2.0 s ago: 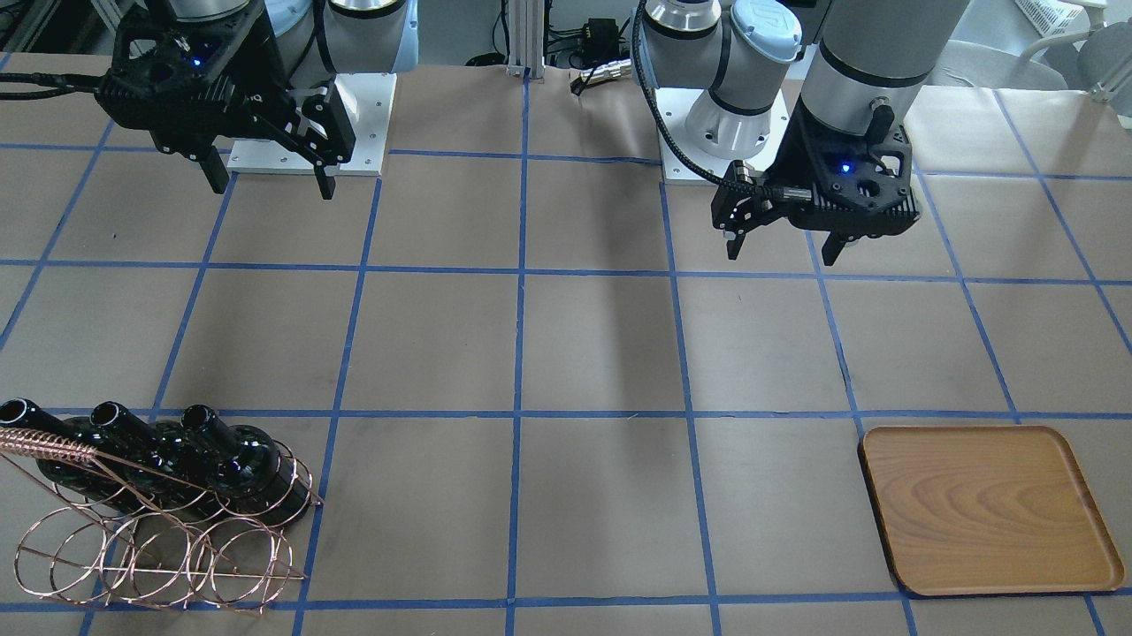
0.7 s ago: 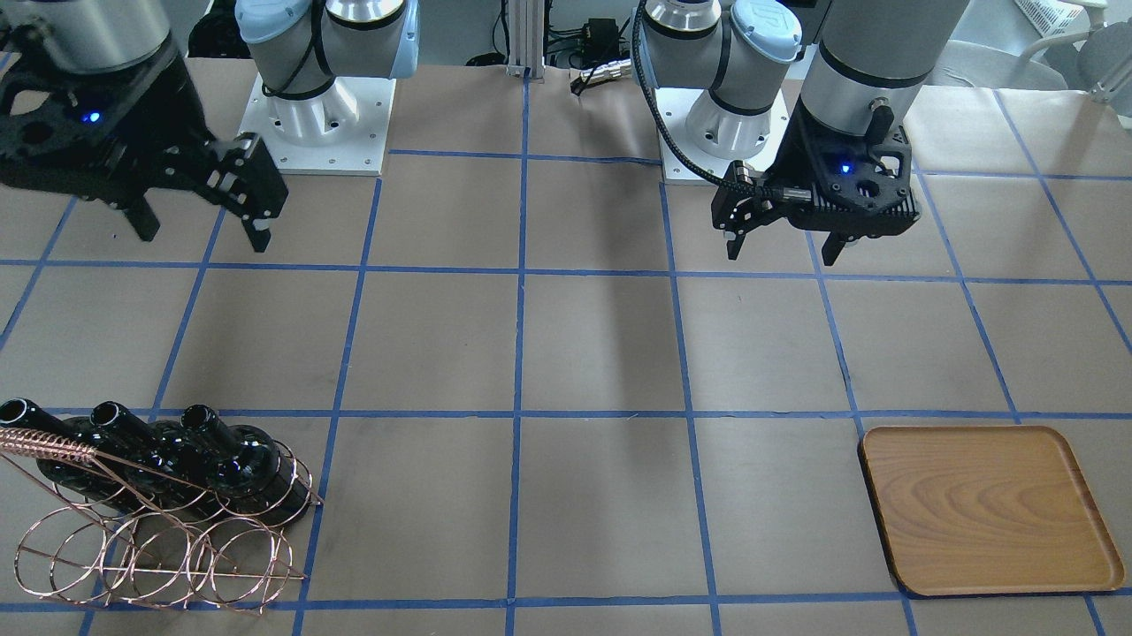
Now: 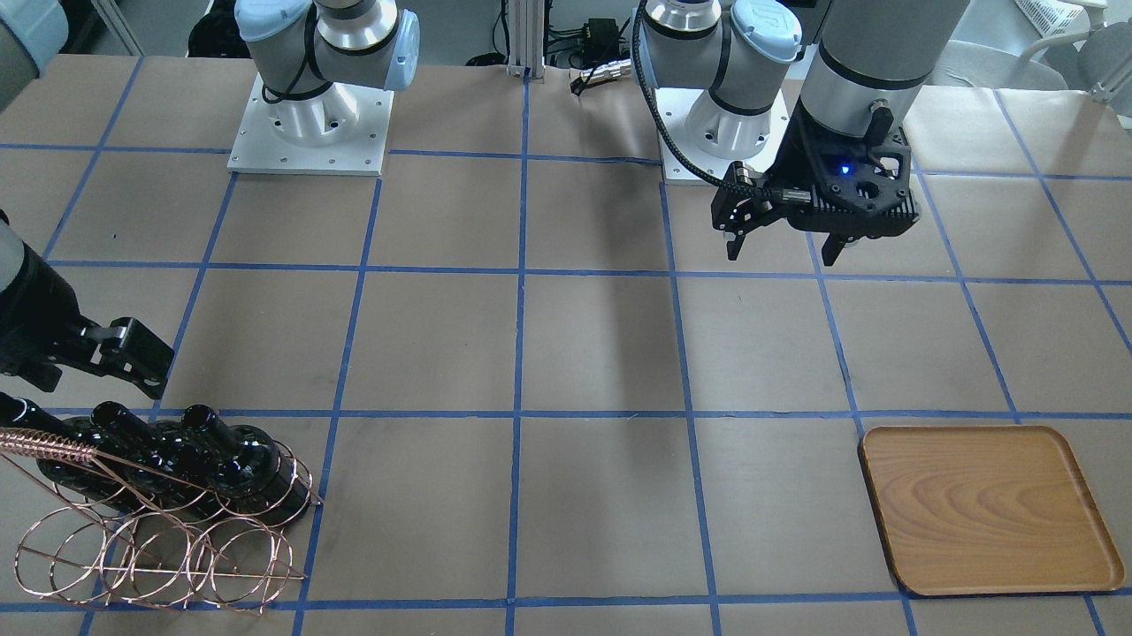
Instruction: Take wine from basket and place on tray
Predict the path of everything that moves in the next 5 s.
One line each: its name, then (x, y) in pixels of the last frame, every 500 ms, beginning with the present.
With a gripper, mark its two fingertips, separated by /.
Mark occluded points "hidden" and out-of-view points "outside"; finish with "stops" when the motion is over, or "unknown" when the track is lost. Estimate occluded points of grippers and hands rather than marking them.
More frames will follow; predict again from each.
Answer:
dark wine bottle: (164, 463) (164, 463) (151, 447) (129, 421) (117, 394) (257, 372) (397, 349) (509, 334) (541, 343) (573, 352) (573, 352)
robot's left gripper: (820, 260)/(734, 255) (820, 260)/(735, 255) (821, 260)/(735, 256) (821, 260)/(735, 256) (827, 262)/(741, 258) (835, 262)/(749, 259) (857, 265)/(771, 264) (924, 271)/(837, 270) (946, 272)/(860, 271) (942, 270)/(856, 270) (940, 264)/(853, 264)
robot's right gripper: (160, 384)/(60, 377) (172, 419)/(81, 414) (162, 426)/(106, 424) (130, 418)/(95, 416) (76, 320)/(35, 318) (219, 239)/(183, 235) (407, 266)/(378, 259) (534, 280)/(507, 272) (585, 294)/(558, 286) (593, 297)/(567, 289) (593, 299)/(566, 291)

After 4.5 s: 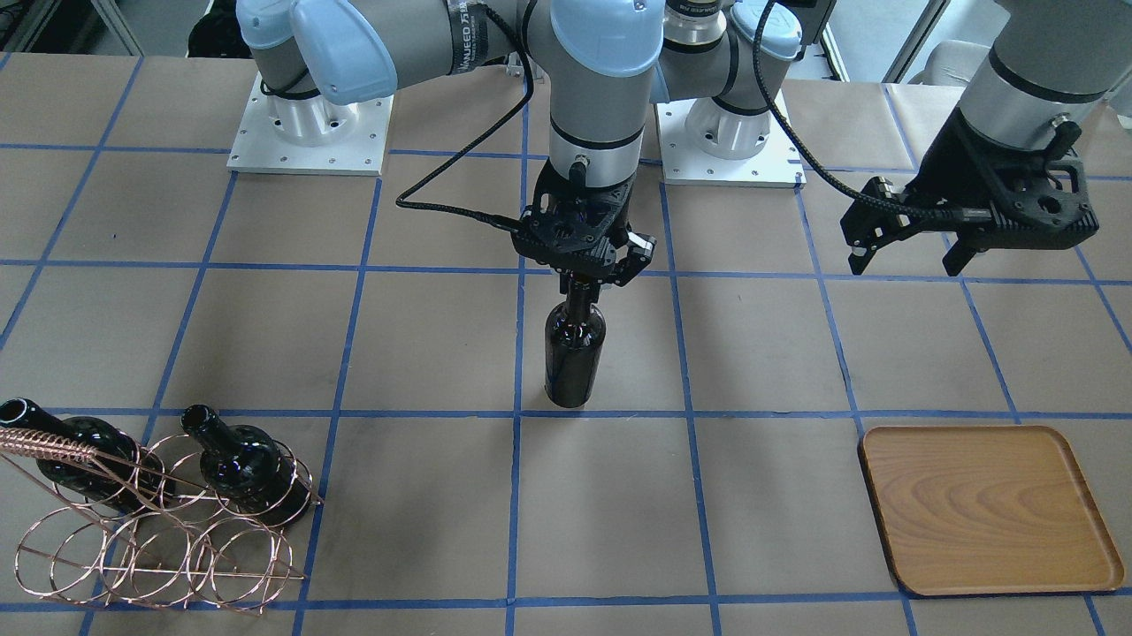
dark wine bottle: (573, 352) (573, 352) (573, 352) (573, 352) (573, 352) (573, 352) (573, 352) (573, 352) (575, 352) (589, 359) (604, 365)
robot's left gripper: (942, 270)/(856, 270) (940, 264)/(853, 264) (934, 264)/(848, 264) (905, 276)/(823, 270) (812, 275)/(725, 260) (695, 264)/(612, 246) (625, 293)/(548, 276) (604, 318)/(532, 299) (613, 330)/(548, 311) (611, 331)/(560, 316) (599, 328)/(574, 320)
robot's right gripper: (593, 297)/(567, 289) (593, 299)/(566, 291) (611, 290)/(535, 270) (502, 259)/(416, 242) (332, 189)/(237, 178) (313, 178)/(216, 170) (307, 192)/(208, 185) stops

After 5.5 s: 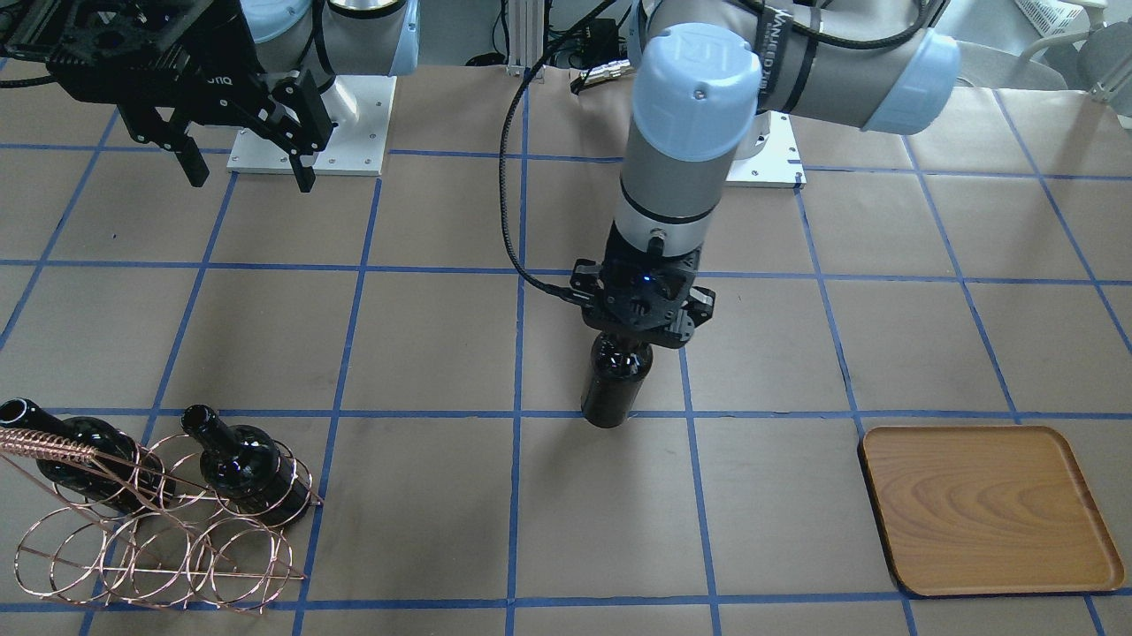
dark wine bottle: (617, 371) (767, 400) (917, 430) (1004, 452) (1021, 467) (1039, 481) stops
robot's left gripper: (641, 341)/(614, 334) (819, 376)/(788, 369) (1007, 395)/(974, 390) (1102, 422)/(1070, 418) (1129, 442)/(1098, 437) (1124, 460)/(1094, 455) (1116, 462)/(1086, 458) (1117, 462)/(1078, 456) outside/(1056, 403) (1009, 327)/(919, 322) (860, 263)/(769, 256)

